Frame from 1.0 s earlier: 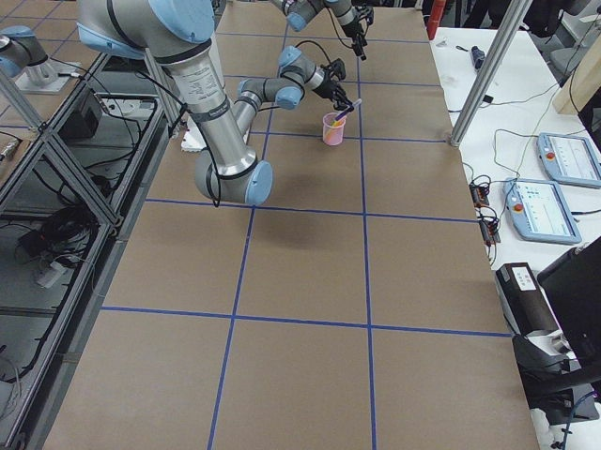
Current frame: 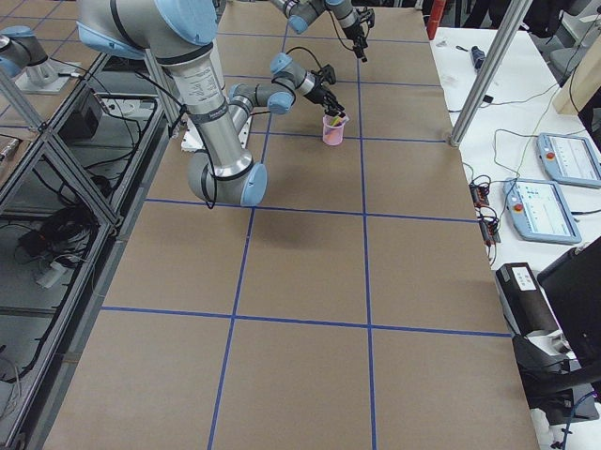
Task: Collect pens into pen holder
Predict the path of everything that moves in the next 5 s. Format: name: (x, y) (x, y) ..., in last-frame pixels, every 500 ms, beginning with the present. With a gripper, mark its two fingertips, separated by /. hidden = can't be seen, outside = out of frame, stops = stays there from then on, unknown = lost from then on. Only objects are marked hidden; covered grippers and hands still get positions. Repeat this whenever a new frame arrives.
robot's left gripper: (367, 50)/(366, 63) (370, 46)/(369, 59) (373, 32)/(368, 45) (374, 10)/(364, 23) outside/(358, 5) outside/(349, 2) outside/(344, 5) outside stops
robot's right gripper: (344, 112)/(344, 116) (344, 95)/(347, 111) (353, 104)/(356, 119) (358, 141)/(364, 155) (356, 188)/(365, 210) (352, 221)/(357, 246) (343, 253)/(344, 283) (332, 271)/(332, 303) (331, 276)/(330, 309) (325, 283)/(324, 317) (326, 280)/(326, 314)

